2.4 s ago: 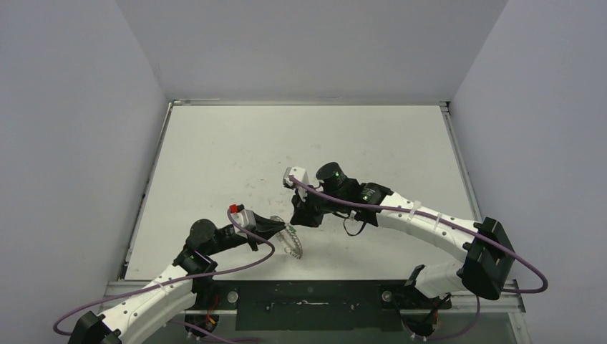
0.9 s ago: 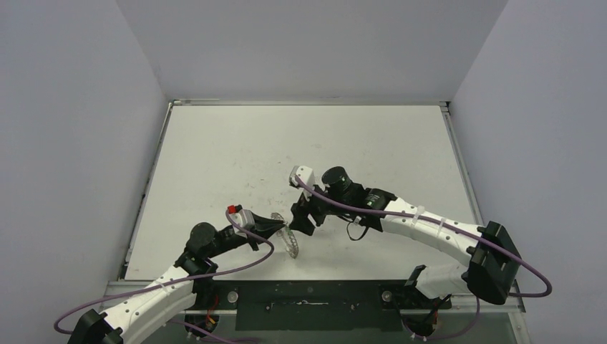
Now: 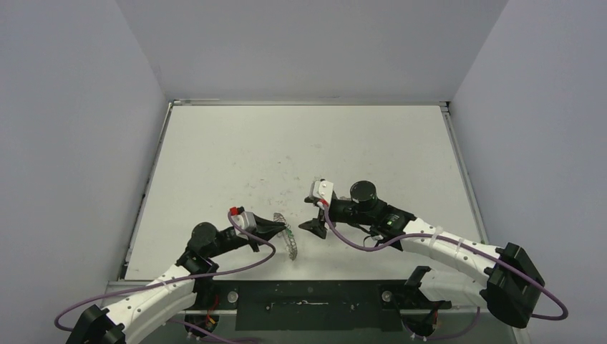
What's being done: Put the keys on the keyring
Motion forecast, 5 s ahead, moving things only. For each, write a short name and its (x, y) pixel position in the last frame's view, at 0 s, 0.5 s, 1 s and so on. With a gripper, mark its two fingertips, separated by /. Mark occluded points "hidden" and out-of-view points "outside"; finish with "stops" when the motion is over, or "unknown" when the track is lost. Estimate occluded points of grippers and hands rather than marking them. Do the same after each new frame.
large metal keyring disc: (285, 236) (288, 241) (288, 240) (292, 237) (298, 237) (305, 240) (309, 238) (304, 238) (299, 239) stops
green-capped key: (289, 233) (291, 236) (291, 236) hidden hidden hidden (306, 235) (305, 234) (307, 237) hidden hidden
robot's left gripper: (285, 223)/(286, 225) (286, 227)/(287, 229) (287, 228)/(287, 230) (287, 222)/(289, 229) (293, 214)/(296, 225) (308, 226)/(308, 232) (309, 226)/(309, 228) (306, 225)/(306, 227) (302, 225)/(303, 227) stops
robot's right gripper: (299, 224)/(304, 200) (295, 229)/(295, 214) (288, 229)/(288, 224) (290, 227)/(290, 224) (305, 226)/(305, 224) (307, 230)/(307, 228) (309, 231)/(309, 228) (306, 229)/(306, 226) (304, 230)/(307, 207) (308, 229)/(308, 213) (303, 234)/(303, 221)

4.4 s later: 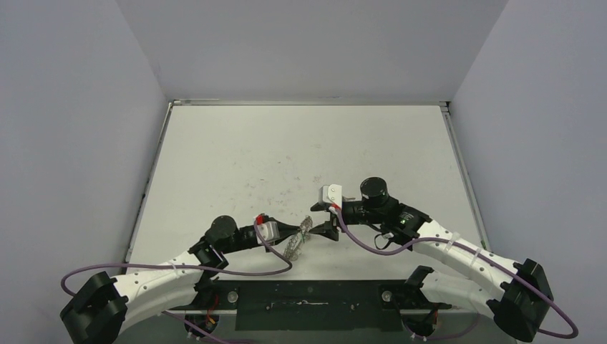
robot's right gripper: (309, 230)/(310, 210) (303, 233)/(303, 219) (300, 230)/(300, 224) (300, 230)/(300, 227) (301, 234)/(301, 227) (299, 230)/(299, 227) (300, 232)/(300, 224) (300, 229)/(300, 227) (308, 220)/(308, 217) (308, 232)/(308, 229) (308, 233)/(308, 231)

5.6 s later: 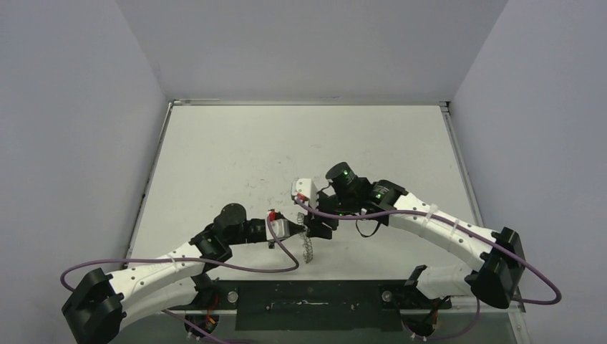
robot's left gripper: (305, 227)/(305, 230) (302, 226)/(302, 228) (302, 224)/(302, 226) (301, 226)/(301, 228) (296, 217)/(299, 226) (303, 226)/(303, 230) (302, 224)/(303, 231) (302, 222)/(303, 230) (303, 223)/(304, 231) (305, 226)/(306, 231) (305, 228)/(306, 230)
robot's right gripper: (307, 234)/(308, 217) (309, 228)/(308, 212) (303, 232)/(301, 220) (302, 229)/(301, 226) (304, 226)/(304, 224) (307, 230)/(307, 228) (307, 229)/(307, 226) (307, 229)/(307, 227) (307, 230)/(307, 227) (307, 232)/(306, 229) (306, 234)/(306, 224)

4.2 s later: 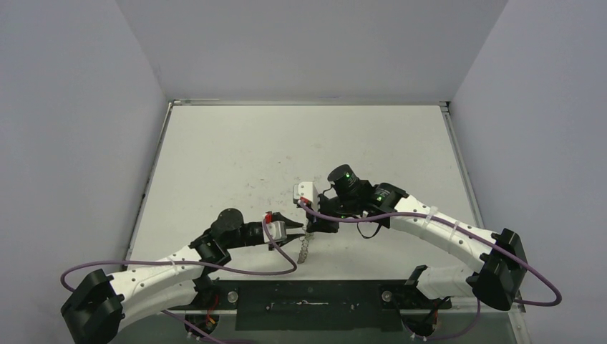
robot's right gripper: (307, 230)/(307, 228) (307, 232)/(307, 230) (307, 230)/(307, 214) (308, 234)/(307, 222) (303, 227)/(302, 219) (302, 228)/(302, 220) (303, 227)/(303, 224) (307, 226)/(307, 224) (311, 231)/(311, 229) stops

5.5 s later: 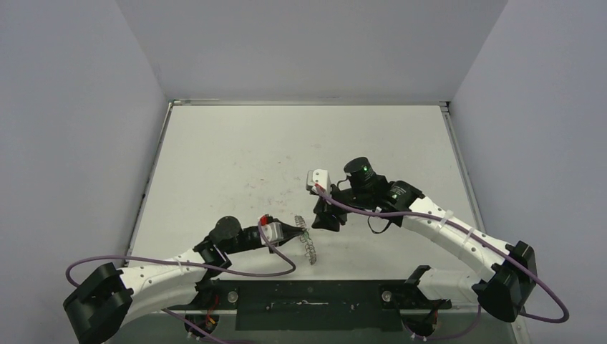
robot's left gripper: (304, 229)/(304, 231) (303, 225)/(304, 227) (303, 226)/(304, 228) (302, 226)/(303, 230) (299, 215)/(301, 224) (302, 218)/(304, 229) (308, 223)/(309, 229) (308, 225)/(308, 228) stops
robot's right gripper: (312, 226)/(313, 212) (308, 233)/(307, 222) (304, 227)/(303, 224) (304, 229)/(303, 227) (307, 220)/(307, 217) (307, 224)/(308, 222) (308, 227)/(308, 225) (306, 229)/(308, 220) (310, 228)/(311, 212) (306, 232)/(305, 221) (306, 229)/(305, 226)

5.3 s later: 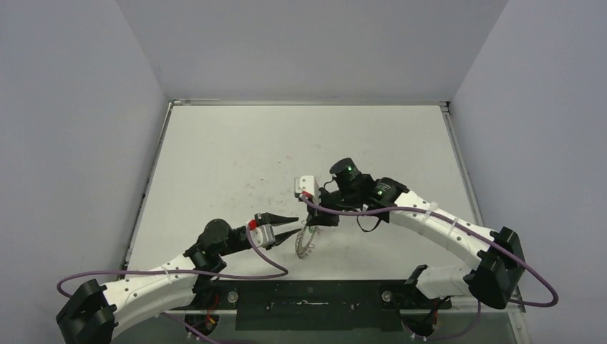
robot's left gripper: (299, 218)/(301, 227) (297, 218)/(300, 229) (303, 223)/(304, 233) (307, 227)/(307, 230) (303, 229)/(303, 231) (300, 225)/(301, 227) (300, 223)/(300, 225) (300, 223)/(300, 225) (299, 222)/(299, 224) (294, 217)/(298, 226) (296, 212)/(299, 222)

